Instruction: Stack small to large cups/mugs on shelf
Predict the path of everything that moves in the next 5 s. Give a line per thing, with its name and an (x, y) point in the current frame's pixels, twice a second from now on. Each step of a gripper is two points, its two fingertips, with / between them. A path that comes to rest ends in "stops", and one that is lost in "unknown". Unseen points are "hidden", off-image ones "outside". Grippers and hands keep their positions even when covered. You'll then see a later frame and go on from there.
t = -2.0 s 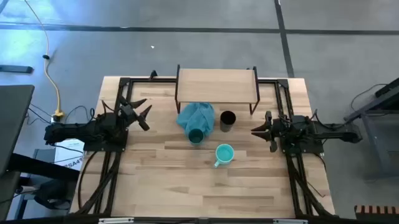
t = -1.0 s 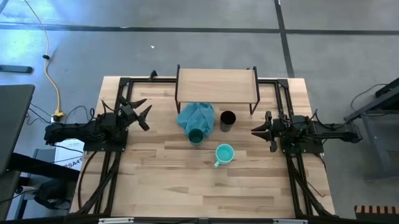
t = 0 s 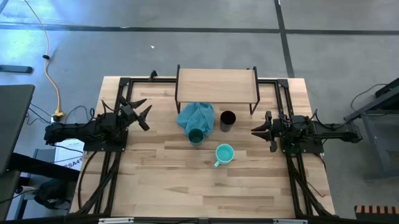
robot's left gripper: (147, 99)/(152, 105) (147, 99)/(152, 105) (148, 100)/(153, 106) (158, 130)/(156, 138) (158, 131)/(156, 138) (158, 129)/(155, 136) (158, 128)/(155, 136) (158, 126)/(156, 133) (158, 125)/(156, 132) (158, 126)/(156, 133) (158, 128)/(156, 136)
robot's right gripper: (251, 133)/(251, 131) (251, 133)/(251, 131) (251, 133)/(251, 131) (251, 133)/(251, 131) (251, 133)/(251, 131) (256, 127)/(255, 125) (270, 116)/(268, 115) (271, 116)/(270, 115) (245, 139)/(245, 138) (235, 147)/(236, 145) (231, 149)/(233, 146)

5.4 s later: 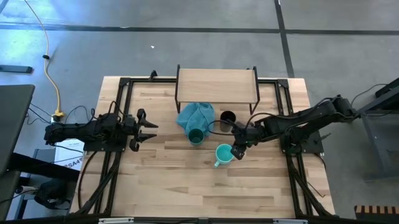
turquoise mug: (224, 155) (224, 155) (224, 155) (224, 155) (223, 155) (223, 156) (222, 160) (225, 161) (232, 147) (236, 119) (241, 101)
robot's right gripper: (232, 147)/(235, 142) (229, 150)/(232, 146) (228, 148)/(231, 145) (232, 154)/(236, 151) (232, 155)/(237, 154) (228, 158)/(232, 158) (229, 158)/(230, 157) (231, 157)/(231, 157) (244, 139)/(244, 139) (247, 112)/(247, 112) (252, 89)/(252, 89)

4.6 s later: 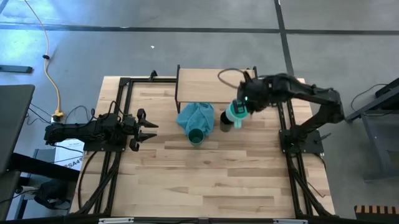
turquoise mug: (237, 114) (242, 98) (247, 84) (245, 79) stops
robot's right gripper: (247, 107)/(247, 107) (254, 87)/(254, 87) (257, 79)/(257, 79) (253, 76)/(253, 76) (247, 78)/(247, 78) (250, 77)/(250, 77) stops

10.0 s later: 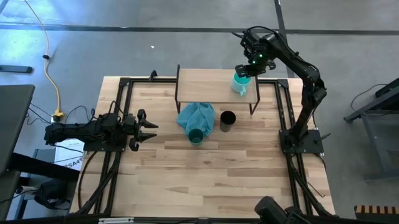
robot's left gripper: (158, 127)/(157, 135) (158, 128)/(156, 135) (145, 119)/(140, 125) (145, 116)/(140, 122) (145, 112)/(141, 116) (158, 125)/(155, 129) (165, 129)/(163, 133) (179, 128)/(180, 133) (187, 126)/(190, 132) (195, 127)/(196, 133) (195, 124)/(196, 131)
robot's right gripper: (247, 78)/(252, 77) (247, 69)/(252, 68) (257, 60)/(261, 57) (269, 72)/(271, 68) (261, 88)/(261, 83) (248, 107)/(248, 102) (241, 120)/(240, 116) (247, 128)/(246, 124) (258, 122)/(257, 118) (263, 121)/(261, 117) (262, 121)/(261, 117)

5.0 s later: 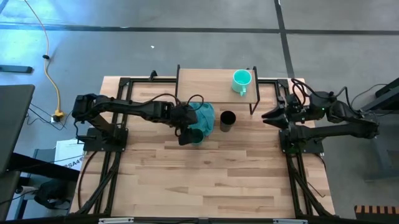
dark green cup: (196, 138) (196, 138) (196, 138) (197, 138) (199, 139) (202, 131) (205, 106) (210, 89) (212, 87) (213, 85) (214, 83)
robot's left gripper: (195, 124)/(196, 131) (197, 126)/(197, 133) (197, 128)/(198, 133) (197, 130)/(197, 130) (198, 129)/(198, 129) (202, 121)/(202, 121) (202, 96)/(202, 96) (206, 79)/(206, 79) (207, 71)/(207, 71) stops

